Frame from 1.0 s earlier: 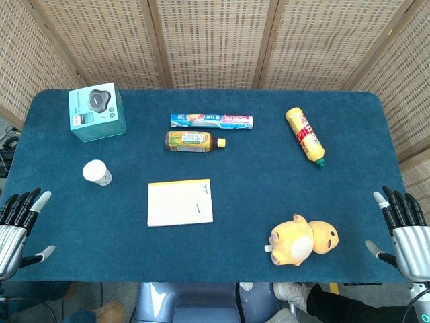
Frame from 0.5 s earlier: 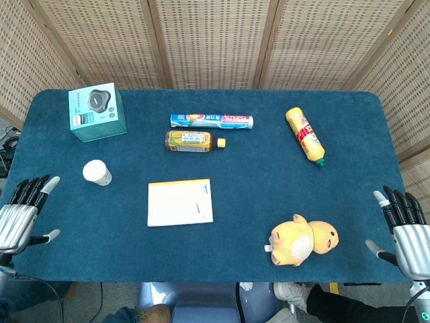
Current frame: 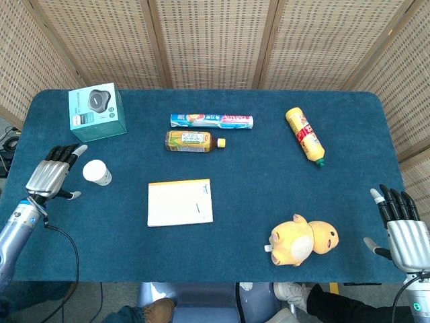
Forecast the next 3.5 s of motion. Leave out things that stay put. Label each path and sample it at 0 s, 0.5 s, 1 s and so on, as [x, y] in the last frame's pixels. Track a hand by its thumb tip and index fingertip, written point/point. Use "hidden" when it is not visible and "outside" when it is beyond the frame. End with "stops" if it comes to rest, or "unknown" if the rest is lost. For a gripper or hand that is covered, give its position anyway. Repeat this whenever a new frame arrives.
white paper cup: [97, 173] [97, 173] [98, 175] [101, 177] [148, 225] [173, 234] [183, 233] [181, 231]
left robot hand: [80, 193]/[86, 146] [93, 186]/[101, 147] [96, 185]/[104, 164] [99, 188]/[109, 167] [147, 236]/[161, 217] [171, 246]/[188, 229] [181, 246]/[203, 226] [177, 244]/[207, 219]

